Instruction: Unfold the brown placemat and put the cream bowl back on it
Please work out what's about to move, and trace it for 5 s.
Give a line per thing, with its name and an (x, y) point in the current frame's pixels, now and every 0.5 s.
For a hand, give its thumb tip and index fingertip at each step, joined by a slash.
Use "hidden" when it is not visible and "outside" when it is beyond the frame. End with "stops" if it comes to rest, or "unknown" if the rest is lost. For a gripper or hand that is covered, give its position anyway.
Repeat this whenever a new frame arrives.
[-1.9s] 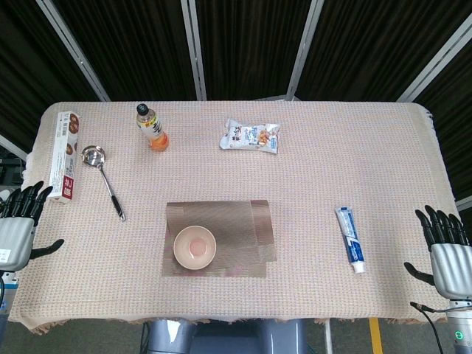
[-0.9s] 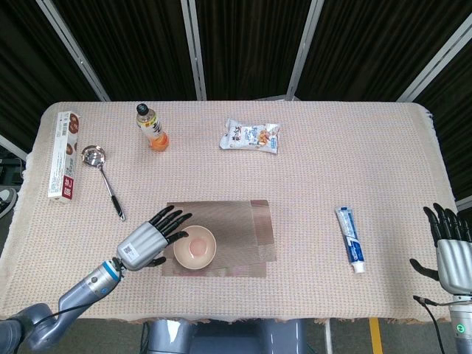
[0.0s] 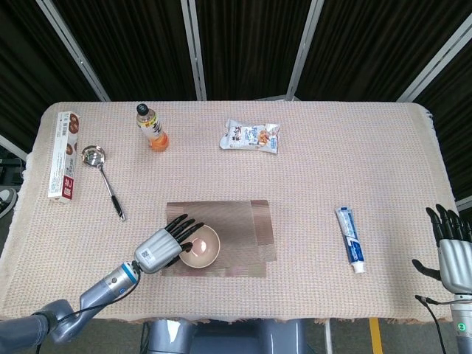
cream bowl: (199, 246) (200, 240) (141, 182) (106, 170) (111, 176) stops
left robot hand: (179, 257)/(191, 247) (179, 245)/(187, 237) (125, 198)/(128, 191) (94, 188)/(96, 179) (105, 204)/(103, 164) (137, 219)/(144, 182) (166, 265)/(182, 245) (167, 273)/(184, 253) (172, 273)/(187, 254) (176, 269)/(190, 255) (179, 267)/(192, 256)
right robot hand: (413, 260)/(427, 209) (413, 261)/(426, 209) (410, 262)/(422, 210) (406, 263)/(417, 211) (406, 263)/(416, 212) (406, 263)/(417, 211) (411, 263)/(423, 211) stops

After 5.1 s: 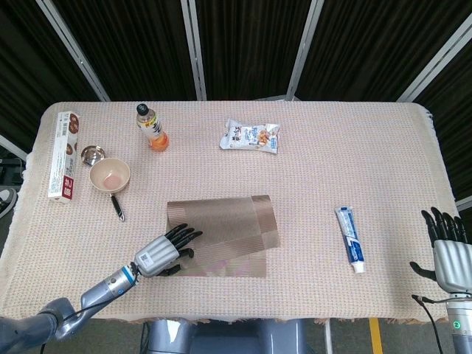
brown placemat: (220, 237) (220, 237) (220, 237) (220, 236) (217, 231) (218, 215) (217, 208) stops
left robot hand: (180, 267)/(192, 256) (181, 266)/(192, 257) (186, 263)/(191, 260) (190, 251)/(193, 250) (187, 204)/(190, 201) (173, 168)/(176, 165) (177, 177)/(182, 138) (162, 180)/(168, 134) (88, 202)/(82, 148) (54, 225)/(36, 170) (49, 229)/(30, 174)
right robot hand: (411, 263)/(422, 211) (410, 263)/(421, 212) (410, 263)/(421, 212) (410, 263)/(421, 212) (409, 263)/(420, 212) (409, 263)/(420, 212) (409, 264)/(419, 212) (402, 265)/(410, 213) (372, 264)/(367, 212) (318, 276)/(293, 231) (281, 285)/(246, 250)

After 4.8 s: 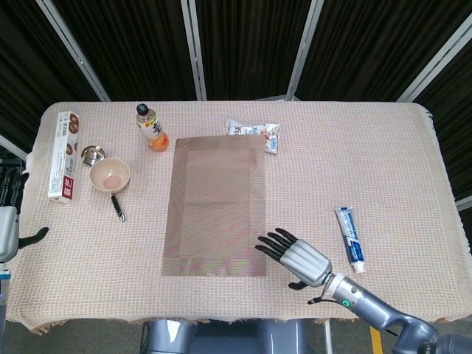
brown placemat: (217, 207) (217, 207) (217, 207) (217, 207) (217, 207) (217, 207) (216, 207) (216, 206) (217, 207) (228, 224) (258, 235)
left robot hand: (48, 229)/(28, 174) (51, 229)/(32, 175) (54, 230)/(37, 176) (55, 231)/(39, 176) (57, 231)/(40, 176) (58, 231)/(42, 177) (58, 232)/(42, 177) (58, 232)/(43, 177) (59, 233)/(45, 178) (62, 233)/(47, 179) (63, 235)/(50, 180)
right robot hand: (289, 285)/(256, 246) (269, 285)/(231, 257) (269, 281)/(232, 253) (267, 279)/(230, 250) (265, 276)/(228, 247) (262, 275)/(226, 247) (258, 273)/(226, 249) (254, 268)/(236, 254) (253, 267)/(244, 258) (271, 278)/(263, 271) (314, 268)/(308, 262)

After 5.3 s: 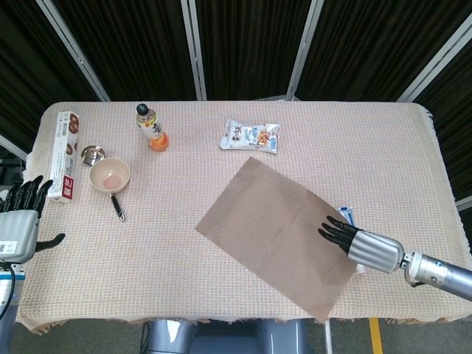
brown placemat: (282, 235) (279, 220) stops
left robot hand: (64, 235)/(52, 181) (63, 236)/(50, 182) (71, 237)/(63, 183) (133, 237)/(148, 190) (174, 248)/(199, 215) (187, 249)/(212, 218) (195, 249)/(220, 220) (201, 248)/(226, 222) (207, 246)/(230, 221) (212, 243)/(231, 224) (211, 244)/(225, 233)
right robot hand: (346, 251)/(341, 246) (324, 209)/(319, 204) (350, 186)/(326, 156) (366, 229)/(370, 176) (381, 260)/(398, 206) (381, 260)/(398, 206) (382, 259)/(400, 205) stops

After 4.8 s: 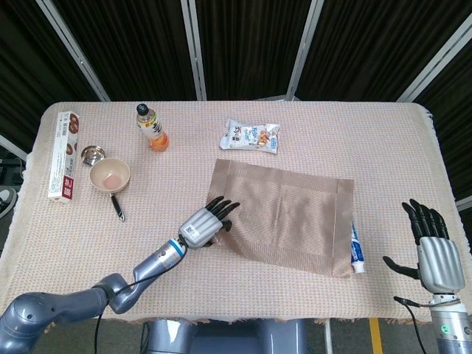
cream bowl: (110, 176) (110, 176) (110, 176) (110, 176) (110, 176) (110, 176) (110, 176) (110, 176) (110, 176) (112, 176) (129, 185)
brown placemat: (280, 218) (274, 221) (254, 234) (237, 246) (227, 253) stops
left robot hand: (213, 243)/(228, 229) (209, 247)/(220, 237) (188, 266)/(200, 256) (169, 283)/(182, 272) (159, 293)/(171, 282) (158, 297)/(185, 261) (136, 266)/(156, 216) (110, 227)/(121, 181) (101, 199)/(106, 167) (106, 194)/(110, 181) (116, 201)/(118, 195)

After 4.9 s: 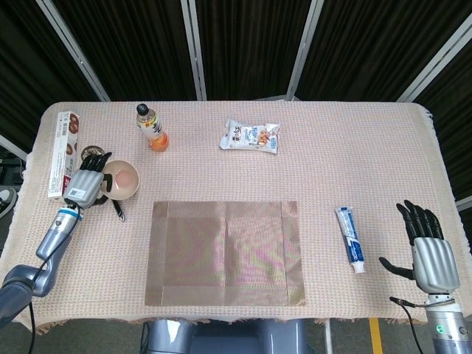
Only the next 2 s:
cream bowl: (119, 180) (168, 207) (215, 237) (222, 249) (223, 251)
left robot hand: (107, 196)/(108, 190) (153, 222)/(157, 216) (197, 250)/(204, 244) (203, 260)/(208, 256) (205, 263)/(209, 259)
right robot hand: (380, 258)/(398, 204) (382, 258)/(401, 204) (386, 257)/(406, 203) stops

